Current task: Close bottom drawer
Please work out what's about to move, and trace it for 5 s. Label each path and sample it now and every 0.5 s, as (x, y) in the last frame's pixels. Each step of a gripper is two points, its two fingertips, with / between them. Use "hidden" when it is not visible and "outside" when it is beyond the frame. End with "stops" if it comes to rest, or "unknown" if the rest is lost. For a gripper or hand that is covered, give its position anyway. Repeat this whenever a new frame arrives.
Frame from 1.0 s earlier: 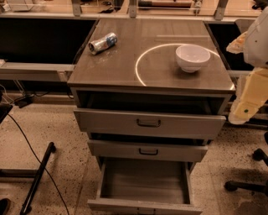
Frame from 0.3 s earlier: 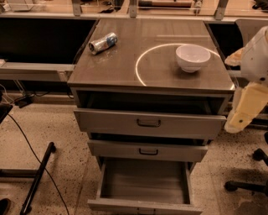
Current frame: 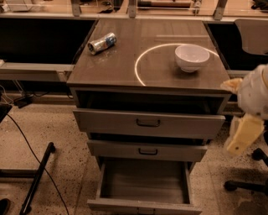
robot gripper: (222, 86)/(227, 153) (211, 105)/(219, 173) (200, 114)/(209, 180) (190, 133)/(198, 193) (180, 151)/(186, 206) (173, 166)/(178, 213) (171, 175)/(177, 213) (173, 177)/(178, 213) (179, 184)/(183, 213) (176, 200)/(178, 213) (173, 209)/(174, 212)

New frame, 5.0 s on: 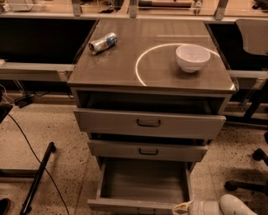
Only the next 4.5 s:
grey drawer with black handle: (145, 187) (145, 187) (145, 187) (145, 186) (145, 183) (145, 180) (145, 175) (145, 171) (145, 166) (145, 163)
robot gripper: (173, 209)/(174, 212) (173, 213)/(173, 213) outside outside outside (162, 202)/(161, 205) (161, 194)/(160, 197) (161, 187)/(160, 190) (160, 179)/(158, 182) (160, 175)/(158, 177)

